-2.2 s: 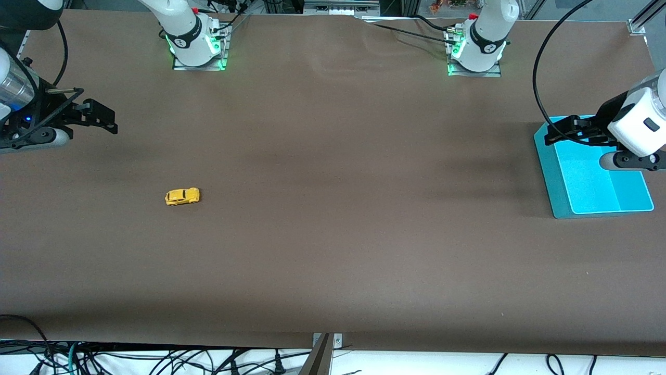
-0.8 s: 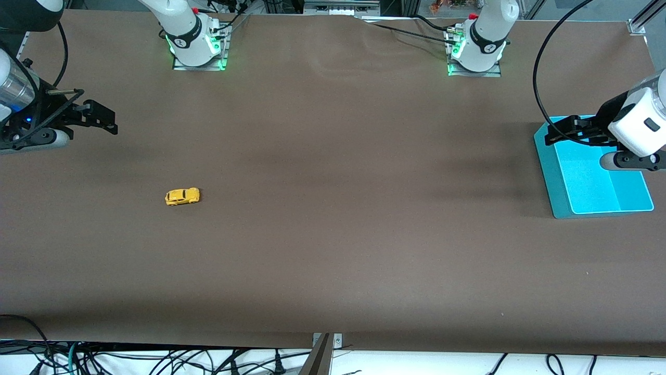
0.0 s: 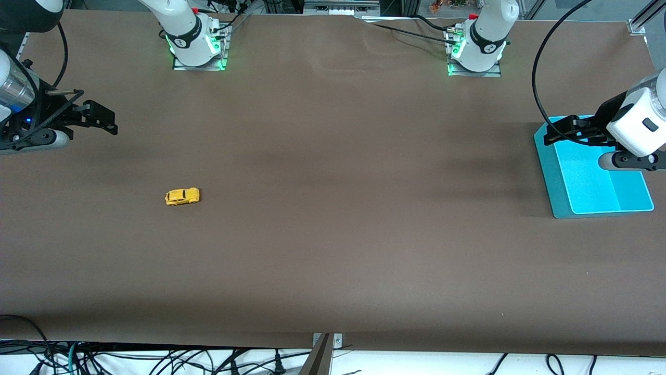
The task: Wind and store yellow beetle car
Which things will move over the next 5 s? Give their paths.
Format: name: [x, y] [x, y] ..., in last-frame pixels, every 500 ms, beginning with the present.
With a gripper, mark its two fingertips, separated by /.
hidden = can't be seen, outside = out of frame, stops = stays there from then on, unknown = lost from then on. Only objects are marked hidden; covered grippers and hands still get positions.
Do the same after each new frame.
robot's right gripper: [74, 136]/[114, 131] [74, 136]/[114, 131] [74, 136]/[114, 132] [75, 136]/[115, 132] [76, 136]/[116, 131] [95, 148]/[130, 131] [135, 182]/[152, 153] [161, 200]/[166, 172] [168, 199]/[171, 173] [175, 204]/[177, 179] [179, 201]/[180, 185]

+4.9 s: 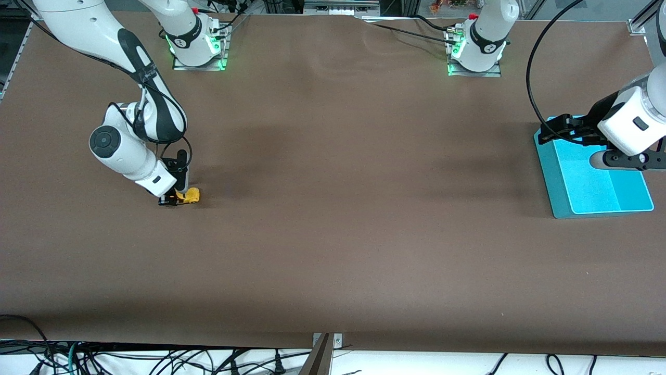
yellow beetle toy car: [183, 196] [191, 193] [199, 186] [199, 182] [193, 181] [171, 183] [142, 185] [156, 184] [184, 181] [302, 176] [436, 169]
robot's left gripper: [541, 139]/[581, 141] [541, 137]/[581, 144] [532, 134]/[566, 155] [531, 134]/[557, 163] [531, 134]/[553, 165] [531, 131]/[547, 166] [524, 129]/[536, 164] [522, 132]/[531, 167] [524, 134]/[529, 169] [519, 135]/[524, 169] [512, 135]/[515, 168]
robot's right gripper: [179, 202]/[180, 184] [186, 199]/[186, 189] [198, 189]/[198, 178] [199, 184]/[200, 174] [192, 185]/[192, 174] [168, 187]/[169, 177] [134, 189]/[136, 179] [135, 189]/[136, 178] [134, 199]/[135, 179] [120, 213]/[121, 186] [102, 205]/[114, 175]

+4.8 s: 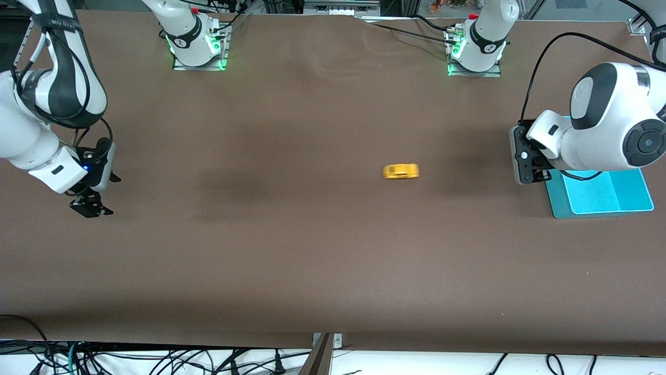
yellow beetle toy car: [401, 171] [517, 165] [519, 164] [519, 164] [519, 164] [519, 164] [519, 164] [519, 163] [519, 162] [520, 161] [530, 156]
robot's left gripper: [515, 135]/[519, 168] [512, 134]/[513, 165] [518, 133]/[517, 162] [519, 138]/[519, 165] [519, 138]/[520, 165] [519, 142]/[522, 167] [518, 146]/[522, 170] [517, 147]/[521, 171] [518, 154]/[520, 169] [519, 155]/[520, 166] [534, 148]/[534, 161]
robot's right gripper: [109, 212]/[116, 182] [90, 185]/[114, 155] [83, 159]/[119, 141] [74, 130]/[113, 122] stops

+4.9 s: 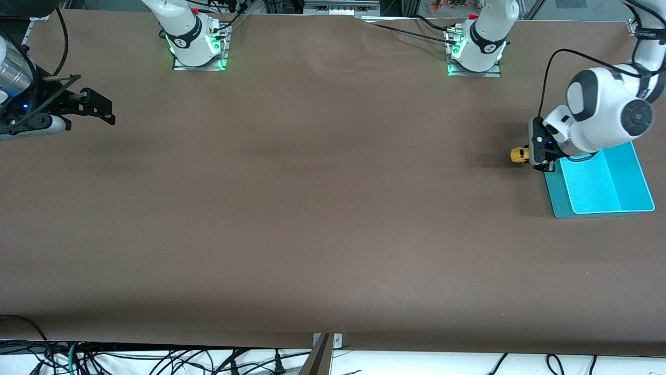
yellow beetle toy car: [527, 155] [547, 158] [567, 160] [582, 163] [580, 165] [579, 168] [578, 169] hidden hidden hidden [578, 169]
robot's left gripper: [528, 149]/[529, 162] [586, 139]/[587, 153] [591, 140]/[594, 153] [580, 158]/[583, 171] [573, 163]/[576, 175] [580, 157]/[587, 182] [600, 146]/[609, 173] [563, 154]/[579, 179] [522, 168]/[547, 188] [512, 152]/[542, 170] [504, 137]/[540, 152]

